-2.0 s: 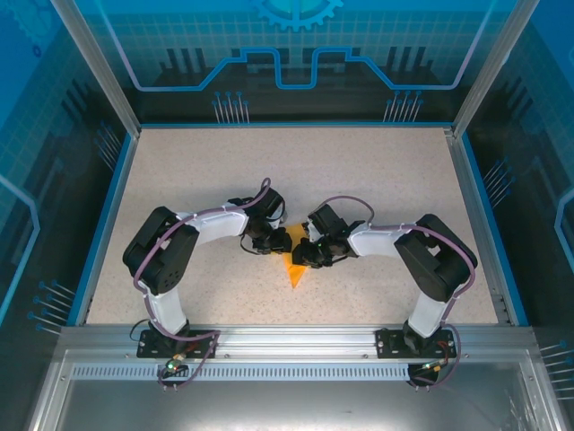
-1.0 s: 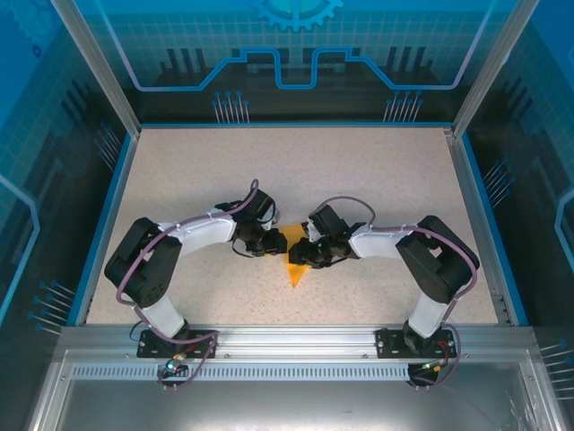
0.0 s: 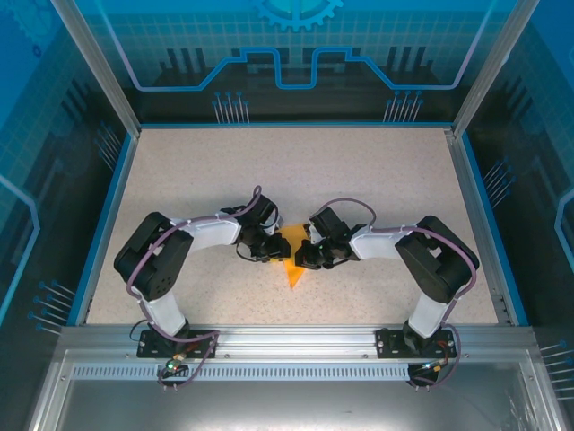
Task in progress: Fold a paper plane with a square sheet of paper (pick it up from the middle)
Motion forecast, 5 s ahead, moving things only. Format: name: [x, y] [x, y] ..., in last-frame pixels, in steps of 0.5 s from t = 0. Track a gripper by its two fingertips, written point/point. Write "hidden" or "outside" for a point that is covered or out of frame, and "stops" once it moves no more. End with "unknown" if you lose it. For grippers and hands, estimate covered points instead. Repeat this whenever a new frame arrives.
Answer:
robot's right gripper: [296, 264]/[297, 264] [296, 264]/[297, 264] [296, 264]/[297, 264] [296, 264]/[300, 265] [299, 263]/[303, 264] [300, 253]/[303, 253] [303, 252]/[306, 252] [304, 252]/[307, 252] [304, 252]/[307, 252] stops

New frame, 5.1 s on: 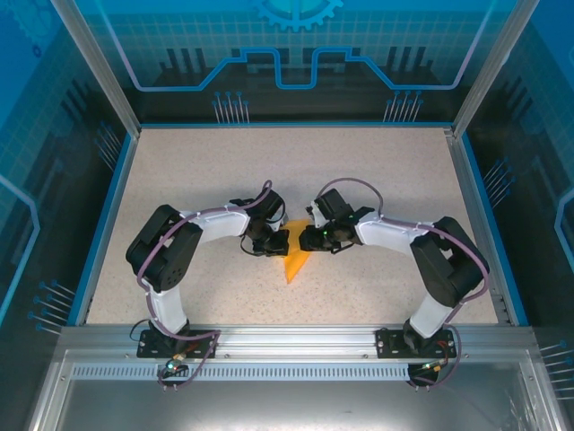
robot's right gripper: [302, 246]/[308, 246] [293, 265]/[296, 264] [289, 268]/[292, 268] [291, 265]/[294, 265] [302, 241]/[305, 240] [306, 242]/[309, 241] stops

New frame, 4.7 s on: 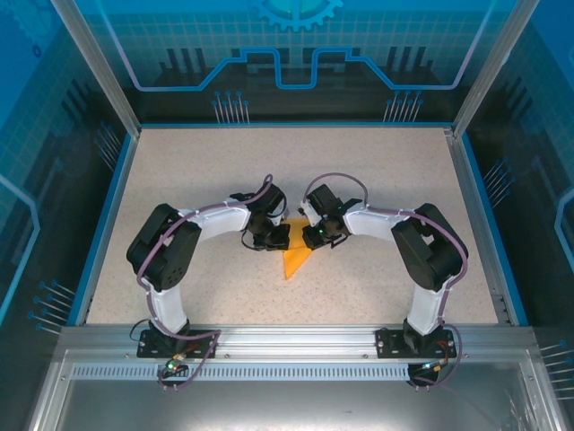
robot's left gripper: [284, 250]/[284, 250] [283, 250]/[284, 250] [284, 250]/[284, 250] [285, 250]/[285, 250] [285, 250]/[285, 250] [286, 249]/[286, 249] [286, 249]/[287, 249] [287, 238]/[293, 238] [283, 253]/[290, 253] [293, 265]/[296, 264] [291, 269]/[293, 269]

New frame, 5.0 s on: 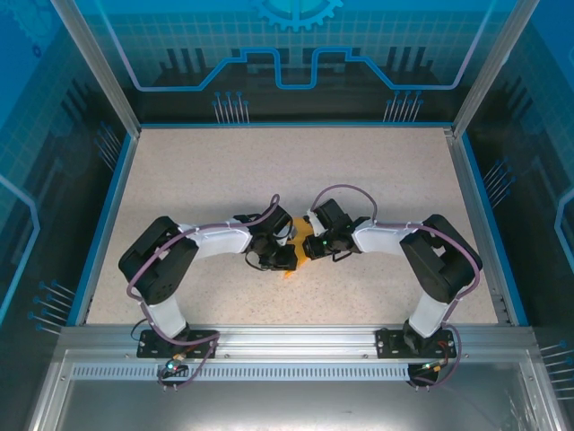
orange folded paper: [302, 242] [302, 242] [303, 242] [304, 242] [305, 242] [310, 241] [315, 239] stops
robot's left gripper: [291, 269]/[293, 269] [290, 270]/[293, 270] [291, 270]/[292, 270] [291, 270]/[292, 270] [291, 270]/[292, 270] [297, 267]/[298, 267] [298, 265]/[299, 266] [295, 267]/[296, 268] [283, 275]/[284, 275] [306, 265]/[307, 265] [310, 267]/[311, 267]
robot's right gripper: [307, 251]/[309, 250] [307, 251]/[309, 250] [311, 253]/[314, 252] [307, 258]/[309, 258] [300, 260]/[301, 261] [311, 257]/[311, 257] [325, 249]/[326, 249] [331, 246]/[332, 246] stops

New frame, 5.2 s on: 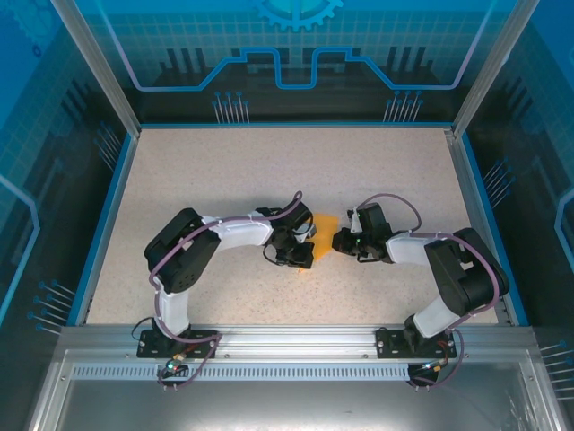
robot's left gripper: [307, 267]/[308, 267] [304, 267]/[305, 267] [298, 270]/[298, 271] [288, 279]/[289, 279] [309, 251]/[311, 252] [304, 253]/[305, 254] stops
robot's right gripper: [334, 243]/[335, 244] [333, 243]/[333, 243] [332, 242]/[333, 242] [332, 242]/[332, 242] [331, 241]/[332, 242] [331, 242]/[333, 242] [329, 239]/[335, 241] [331, 238]/[340, 241] [328, 242]/[337, 246] stops

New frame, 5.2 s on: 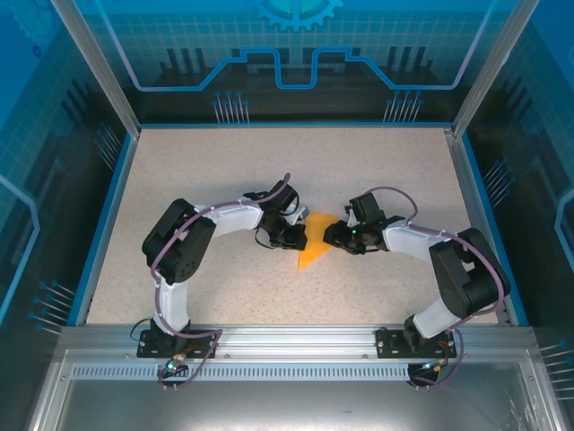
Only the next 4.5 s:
robot's left gripper: [302, 249]/[303, 250] [302, 245]/[305, 245] [301, 247]/[303, 247] [301, 247]/[303, 247] [301, 248]/[302, 248] [300, 249]/[301, 249] [301, 249]/[302, 249] [302, 248]/[303, 248] [307, 251]/[308, 251] [312, 257]/[313, 257]
robot's right gripper: [326, 240]/[336, 245] [326, 239]/[338, 244] [325, 238]/[337, 244] [324, 239]/[335, 245] [320, 235]/[329, 241] [316, 238]/[322, 241] [315, 245]/[317, 246] [321, 244]/[321, 244] [324, 249]/[324, 249] [330, 250]/[330, 250]

